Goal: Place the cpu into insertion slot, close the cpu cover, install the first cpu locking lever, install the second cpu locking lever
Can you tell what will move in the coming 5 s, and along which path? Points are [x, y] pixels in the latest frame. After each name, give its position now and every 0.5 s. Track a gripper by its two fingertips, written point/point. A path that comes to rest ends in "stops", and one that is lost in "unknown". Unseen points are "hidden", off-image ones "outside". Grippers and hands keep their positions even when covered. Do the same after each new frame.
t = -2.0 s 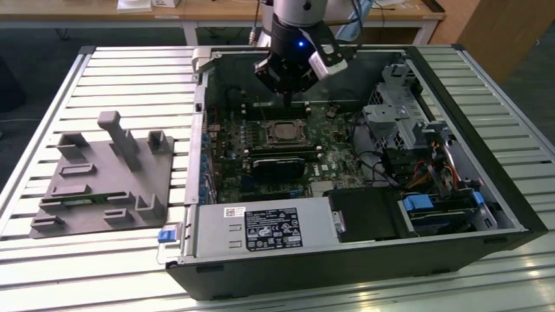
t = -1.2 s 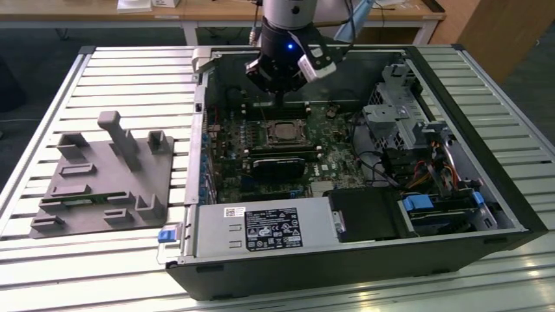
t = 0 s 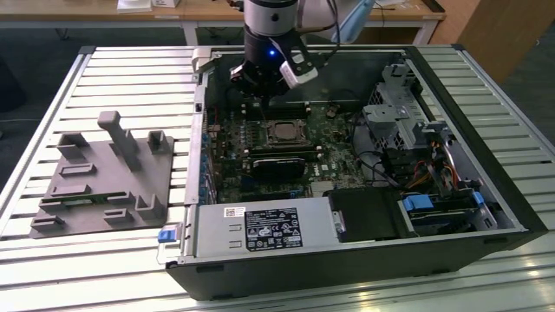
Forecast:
metal cpu locking lever: [263, 114] [263, 114] [263, 114] [263, 114] [263, 114] [266, 114] [270, 114] [274, 114] [278, 114] stops
gripper: [264, 114]/[264, 114] [258, 115]/[258, 115] [254, 115]/[253, 115] [252, 113]/[252, 113] [252, 110]/[252, 110] [253, 109]/[253, 109] [258, 109]/[258, 109] [266, 108]/[266, 108] [274, 108]/[274, 108] stops

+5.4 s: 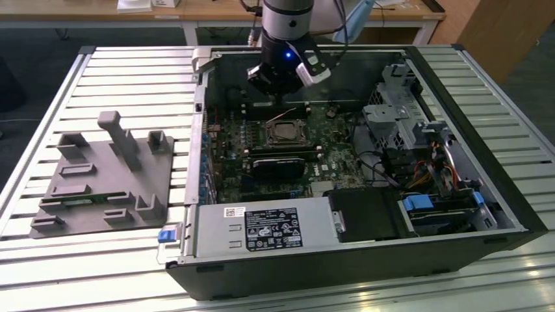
gripper: [277, 110]/[276, 110] [278, 112]/[278, 112] [279, 113]/[279, 113] [282, 114]/[282, 114] [284, 114]/[284, 114] [285, 114]/[284, 114] [286, 113]/[286, 113] [288, 114]/[288, 114] [288, 115]/[288, 115] stops

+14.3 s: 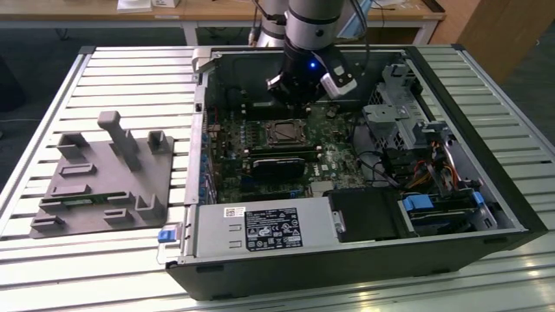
gripper: [294, 120]/[294, 120] [296, 126]/[295, 126] [295, 127]/[295, 127] [295, 131]/[295, 132] [296, 135]/[295, 135] [296, 138]/[295, 138] [293, 141]/[293, 141] [288, 142]/[288, 142] [280, 143]/[280, 143] [277, 143]/[277, 143] [276, 145]/[275, 145]

